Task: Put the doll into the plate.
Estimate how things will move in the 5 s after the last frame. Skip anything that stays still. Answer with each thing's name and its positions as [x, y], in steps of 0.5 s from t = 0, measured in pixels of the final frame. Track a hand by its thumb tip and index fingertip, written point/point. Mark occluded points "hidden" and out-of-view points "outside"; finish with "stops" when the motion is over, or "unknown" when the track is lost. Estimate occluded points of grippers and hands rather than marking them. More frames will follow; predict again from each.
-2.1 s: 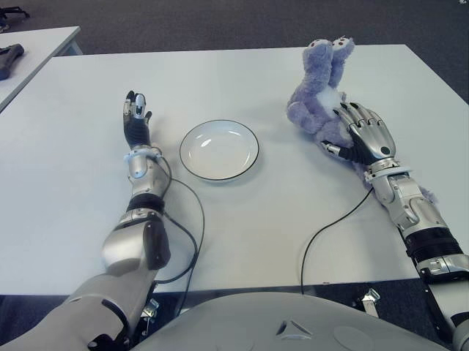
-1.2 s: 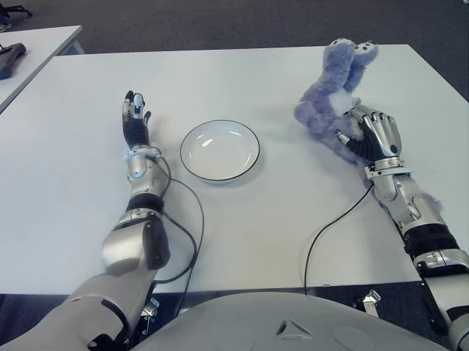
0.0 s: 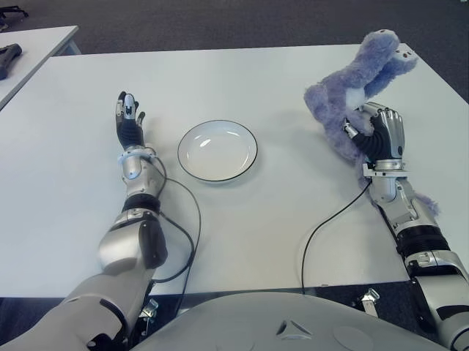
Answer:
purple plush rabbit doll: [357, 108] [359, 97] [359, 89] [350, 84] [338, 79] [326, 76] [311, 78] [294, 81] [282, 85] [274, 80] [267, 71]
left robot hand: [129, 95]/[123, 92] [127, 95]/[122, 93] [127, 95]/[122, 93] [128, 95]/[123, 92] [129, 95]/[124, 92] [131, 94]/[125, 91] [136, 92]/[129, 89] [143, 91]/[135, 87] [148, 91]/[138, 87] [151, 91]/[139, 87] [152, 91]/[140, 87]
right robot hand: [345, 119]/[357, 109] [345, 109]/[359, 99] [343, 102]/[358, 93] [334, 98]/[348, 88] [323, 95]/[337, 84] [312, 92]/[325, 81] [299, 93]/[310, 82] [283, 96]/[293, 84] [271, 99]/[280, 88] [264, 95]/[272, 83] [259, 86]/[267, 72]

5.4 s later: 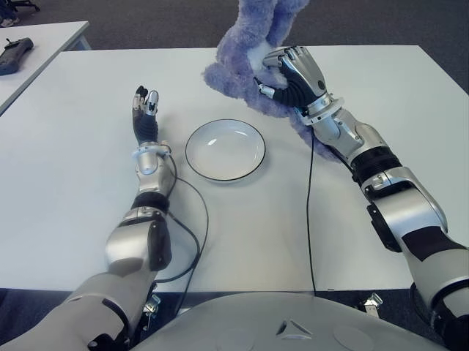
purple plush rabbit doll: [262, 63] [250, 59] [235, 69] [217, 91] [207, 106] [207, 123] [210, 136] [212, 137] [211, 137] [208, 136] [207, 135]
right robot hand: [255, 78]/[263, 64] [242, 73]/[250, 56] [228, 85]/[234, 69] [211, 106]/[214, 87] [202, 121]/[204, 102] [202, 138]/[202, 119] [204, 151]/[205, 133] [206, 151]/[207, 134] [208, 150]/[207, 135] [216, 173]/[198, 127] [217, 173]/[199, 125]

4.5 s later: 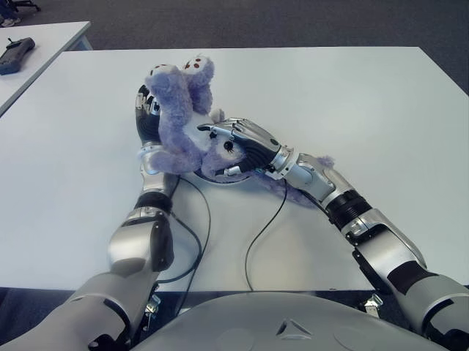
right robot hand: [216, 173]/[198, 127] [217, 173]/[199, 125] [217, 173]/[201, 124] [217, 172]/[202, 124] [220, 169]/[205, 118] [222, 162]/[207, 107] [229, 152]/[218, 92] [241, 136]/[237, 75] [256, 115]/[261, 57] [269, 99]/[281, 50] [278, 91]/[293, 58]

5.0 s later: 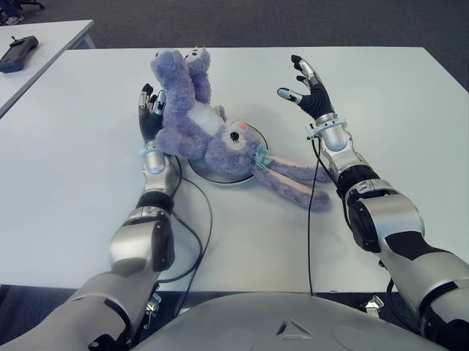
purple plush rabbit doll: [212, 130] [212, 130] [212, 130] [212, 130] [212, 130] [212, 130] [210, 130] [208, 129] [201, 128] stops
white plate with dark rim: [228, 152] [228, 152] [228, 152] [228, 152] [228, 152] [228, 152] [226, 152] [225, 152] [220, 151] stops
right robot hand: [278, 91]/[292, 58] [287, 90]/[304, 66] [292, 91]/[311, 72] [303, 93]/[322, 78] [313, 94]/[331, 81] [310, 100]/[329, 88] [307, 97]/[326, 88] [295, 98]/[311, 88] [276, 100]/[289, 88] [271, 102]/[282, 88] [268, 104]/[277, 91]

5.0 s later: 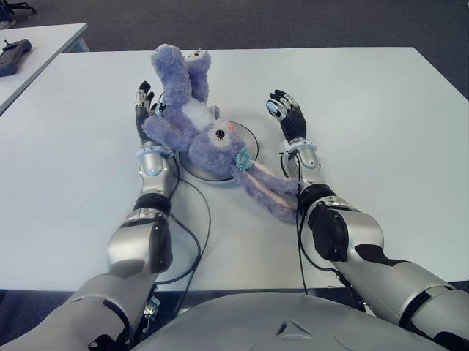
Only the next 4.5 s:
right robot hand: [267, 104]/[276, 91] [261, 108]/[273, 93] [256, 110]/[273, 92] [255, 113]/[274, 92] [253, 116]/[273, 92] stops

